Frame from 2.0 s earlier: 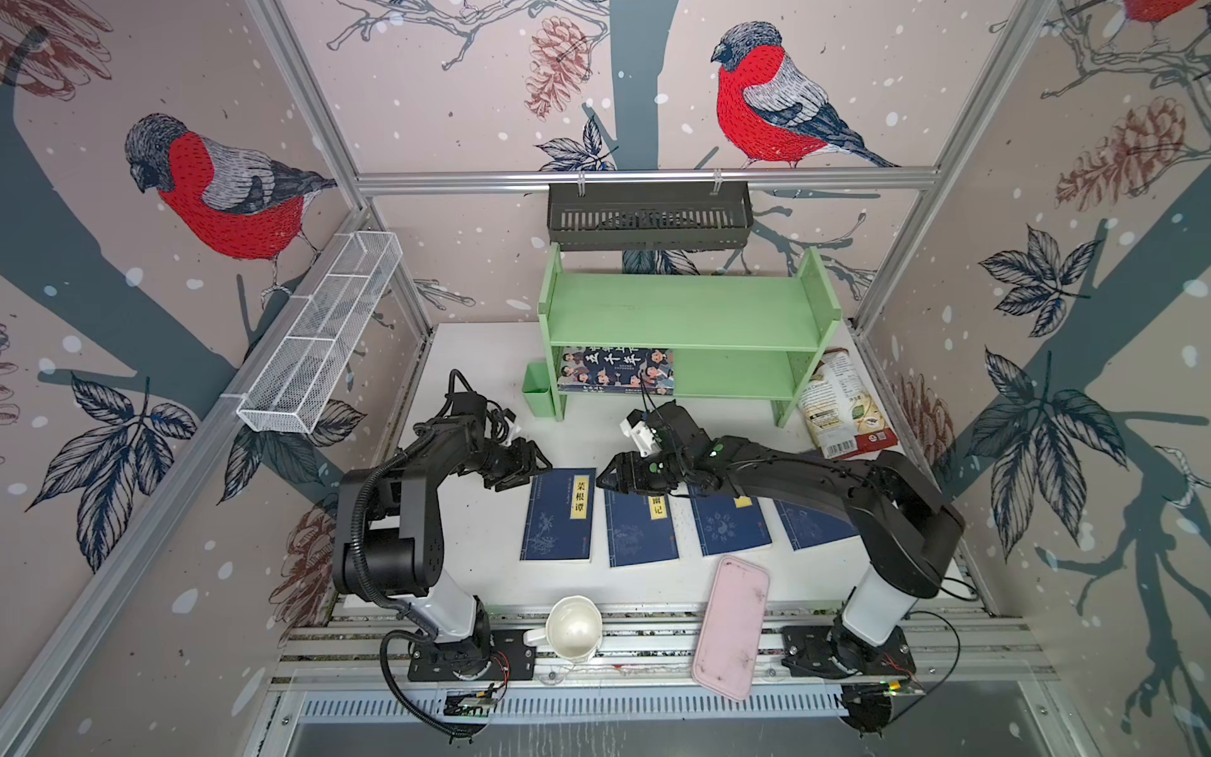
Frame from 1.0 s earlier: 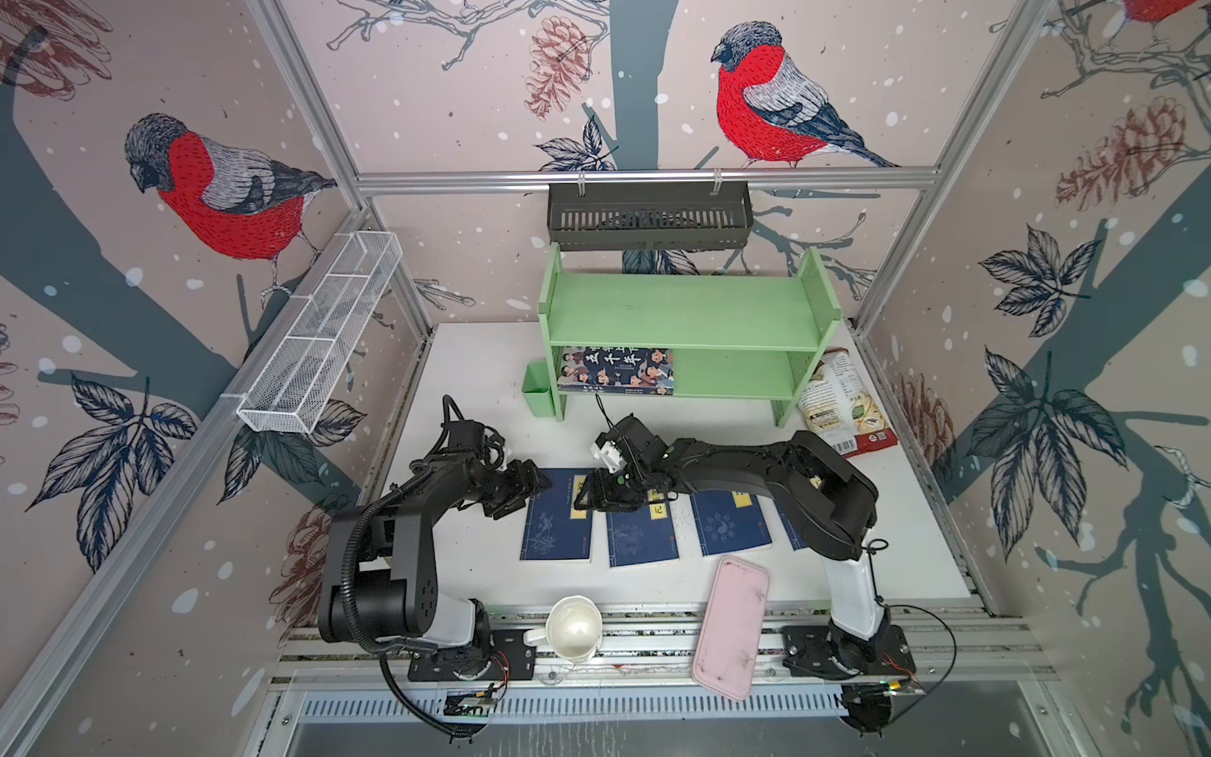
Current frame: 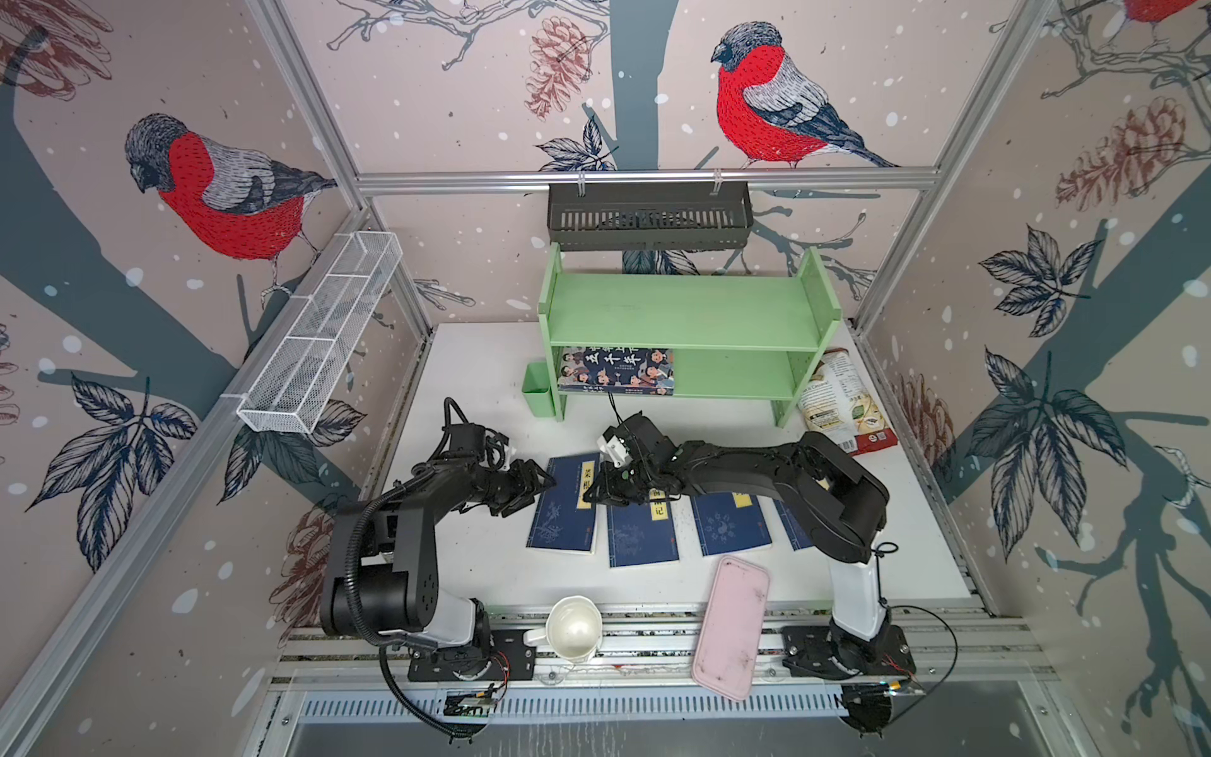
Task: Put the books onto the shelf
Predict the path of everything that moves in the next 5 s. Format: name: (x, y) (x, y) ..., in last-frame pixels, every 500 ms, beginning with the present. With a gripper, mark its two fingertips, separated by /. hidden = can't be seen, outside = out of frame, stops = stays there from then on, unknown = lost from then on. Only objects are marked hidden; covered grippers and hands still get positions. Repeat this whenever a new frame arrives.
blue book with yellow label: (566, 502) (566, 490) (563, 475) (562, 460) (559, 401) (560, 302) (565, 288) (572, 299) (605, 301) (619, 345) (620, 372)
robot's left gripper: (535, 498)/(555, 483) (521, 465)/(539, 451) (543, 464)/(553, 454) (550, 453)/(551, 451) (537, 391)/(539, 391) (538, 283)/(539, 282) (541, 285)/(541, 283) (551, 294)/(550, 292) (553, 306)/(552, 296) (555, 335)/(556, 332) (575, 363)/(574, 365)
robot's right gripper: (585, 499)/(587, 499) (585, 488)/(588, 488) (583, 471)/(585, 471) (577, 461)/(593, 461) (610, 410)/(632, 408) (601, 386)/(619, 384) (576, 359)/(587, 358) (574, 329)/(580, 330) (605, 330)/(606, 330) (638, 382)/(639, 382) (640, 401)/(640, 400)

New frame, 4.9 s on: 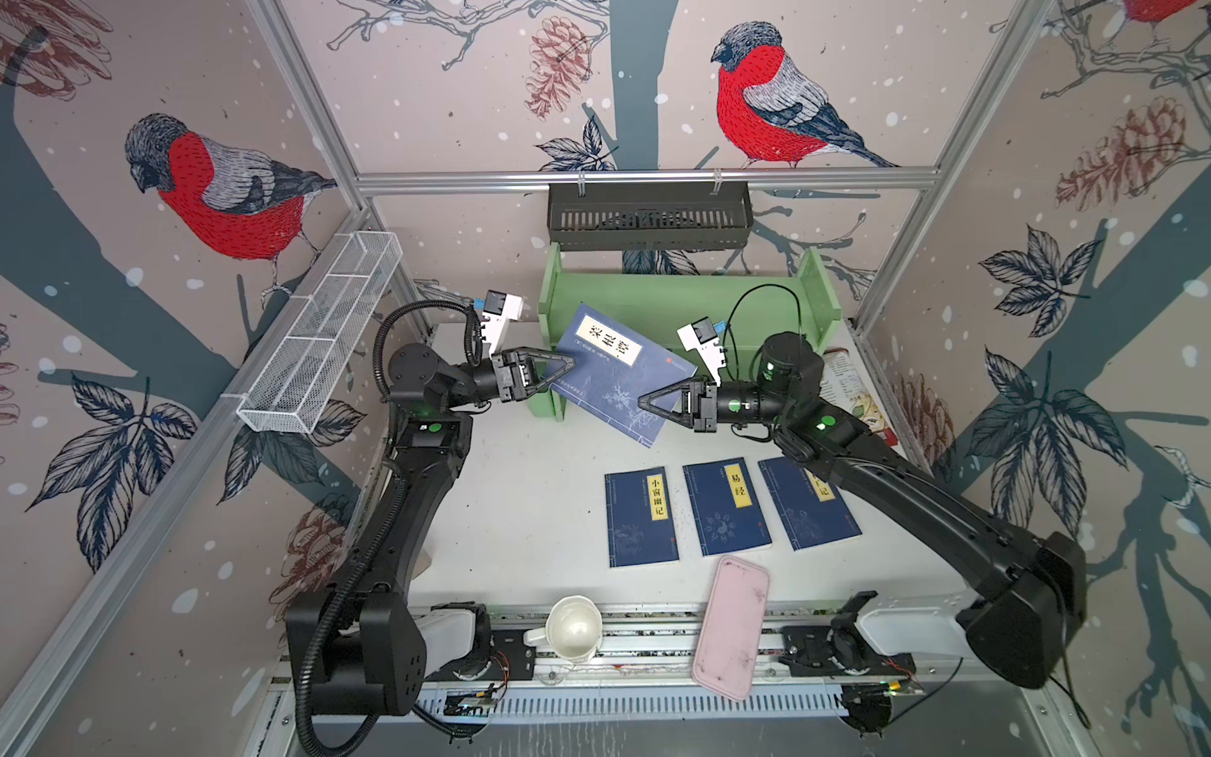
blue book with yellow label: (621, 373) (615, 365) (610, 338) (618, 319) (623, 309) stops
robot's left gripper: (574, 359)/(573, 361) (575, 357)/(575, 357) (570, 337)/(570, 336) (566, 345)/(566, 337) (539, 318)/(543, 311) stops
robot's right gripper: (640, 401)/(641, 400) (641, 391)/(645, 387) (635, 373)/(638, 374) (635, 359)/(636, 360) (648, 328)/(649, 329) (642, 326)/(644, 327) (641, 323)/(643, 325) (646, 316)/(656, 327) (657, 314)/(677, 323) (665, 307)/(689, 315) (652, 303)/(674, 310)

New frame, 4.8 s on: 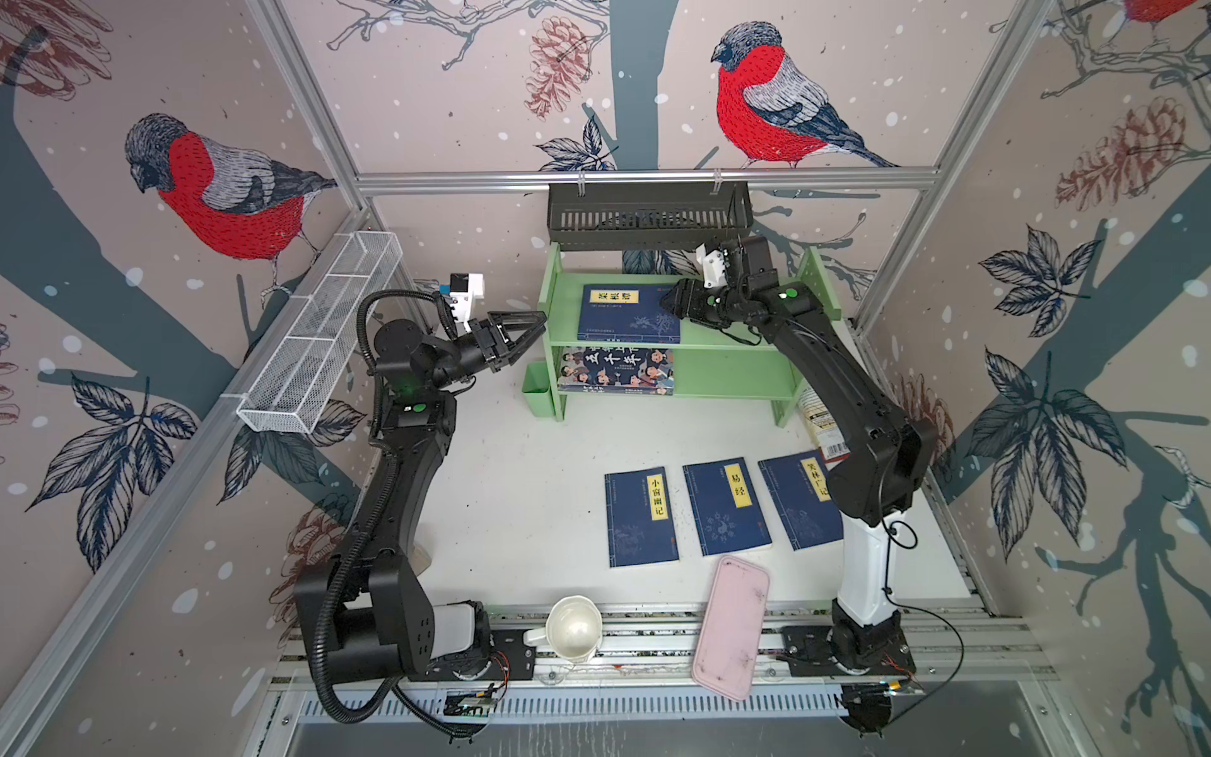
blue book with yellow label: (630, 314) (625, 314) (620, 314) (619, 314) (616, 314) (611, 314) stops
robot's left gripper: (543, 325)/(543, 316) (542, 326)/(543, 317) (538, 319)/(543, 312) (519, 338)/(537, 339) (519, 341)/(538, 343) (519, 347)/(538, 350) (527, 347)/(548, 354) (527, 352)/(548, 358) (535, 347)/(556, 354) (528, 342)/(550, 348) (526, 340)/(549, 345)
robot's right gripper: (659, 303)/(682, 310) (646, 303)/(668, 309) (645, 311)/(668, 318) (647, 311)/(670, 319) (643, 309)/(665, 317) (637, 311)/(659, 319) stops

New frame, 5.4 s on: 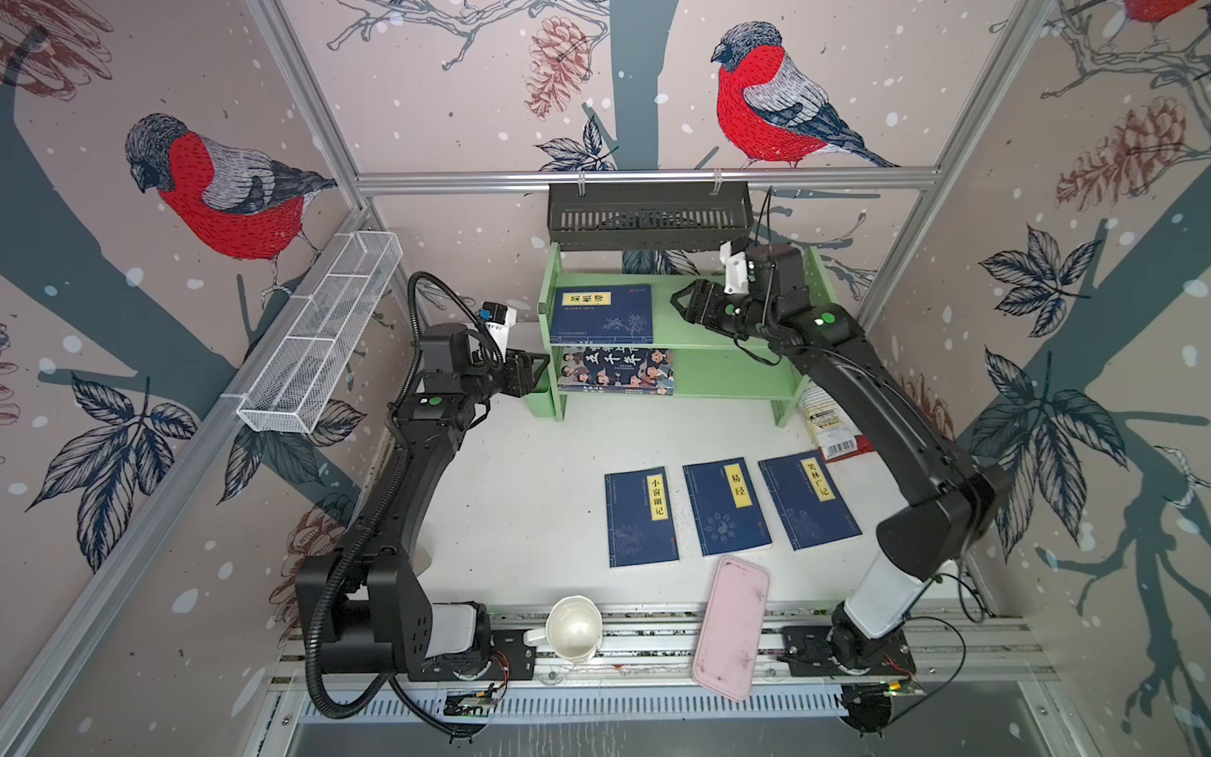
robot's left gripper: (526, 353)/(549, 358) (554, 409)/(567, 401) (561, 469)/(575, 452) (575, 490)/(592, 475) (585, 507)/(603, 493) (592, 511)/(609, 497) (594, 507)/(611, 493) (593, 506)/(610, 493) (593, 504)/(610, 491) (594, 499)/(611, 486) (594, 490)/(611, 478)
robot's right gripper: (671, 300)/(697, 310) (684, 430)/(710, 429) (667, 485)/(694, 488) (657, 505)/(684, 510) (650, 514)/(676, 519) (646, 513)/(666, 517) (647, 508)/(658, 511) (645, 503)/(654, 506) (647, 507)/(657, 509) (647, 512)/(654, 514) (647, 507)/(648, 507)

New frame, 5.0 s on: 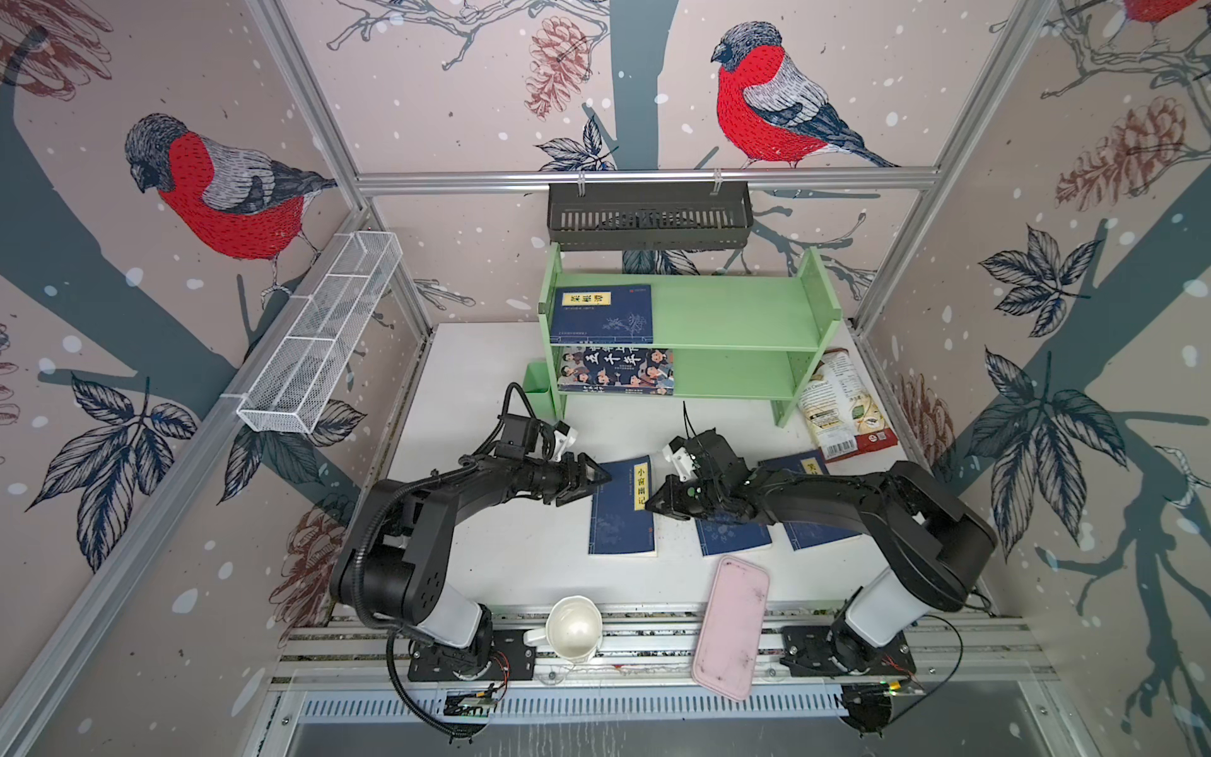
blue book with yellow label: (623, 505) (622, 487) (621, 469) (614, 469) (616, 441) (619, 406) (611, 342) (593, 281) (595, 284) (597, 288) (621, 300)
robot's left gripper: (594, 490)/(611, 478) (567, 478)/(587, 466) (576, 487)/(592, 471) (597, 481)/(602, 474) (597, 470)/(598, 468) (603, 440)/(604, 440) (592, 333)/(594, 334) (577, 296)/(577, 294) (579, 294)/(578, 292) (579, 303)/(579, 301) (563, 327)/(561, 312)
robot's right gripper: (647, 507)/(648, 507) (648, 484)/(649, 484) (643, 467)/(644, 468) (637, 467)/(638, 467) (644, 449)/(662, 452) (681, 416)/(701, 419) (698, 382)/(707, 382) (641, 371)/(646, 368) (605, 346)/(613, 348) (601, 321)/(605, 322) (642, 315)/(643, 316)

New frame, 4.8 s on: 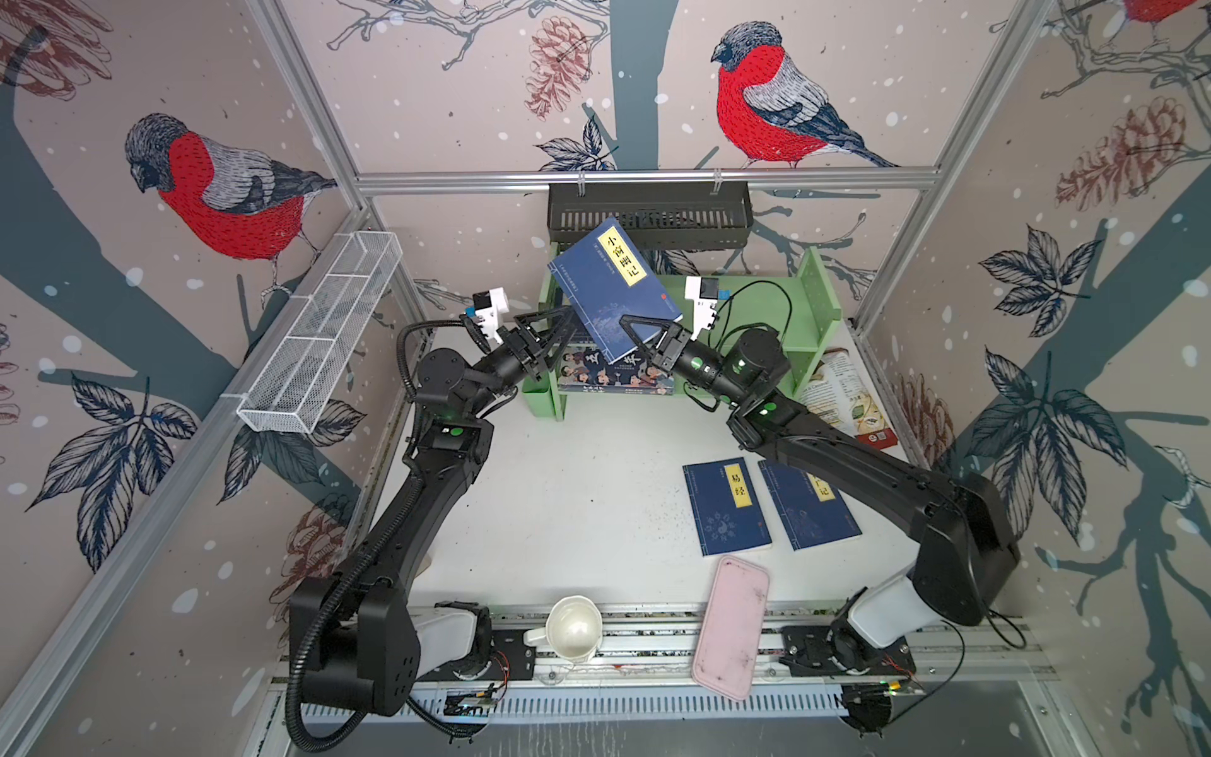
blue book with yellow label: (615, 291) (634, 318) (636, 358) (627, 356) (614, 335) (617, 320) (630, 290) (622, 300) (616, 303) stops
robot's left gripper: (573, 324)/(570, 310) (576, 344)/(577, 334) (580, 356)/(581, 353) (588, 355)/(587, 354) (571, 335)/(571, 333) (565, 338)/(568, 329) (516, 322)/(526, 309) stops
robot's right gripper: (622, 319)/(623, 319) (655, 342)/(655, 342) (663, 381)/(662, 380) (656, 382)/(655, 378) (651, 365)/(650, 364) (651, 339)/(651, 339) (660, 310)/(661, 311) (652, 316)/(652, 317) (645, 315)/(646, 316) stops

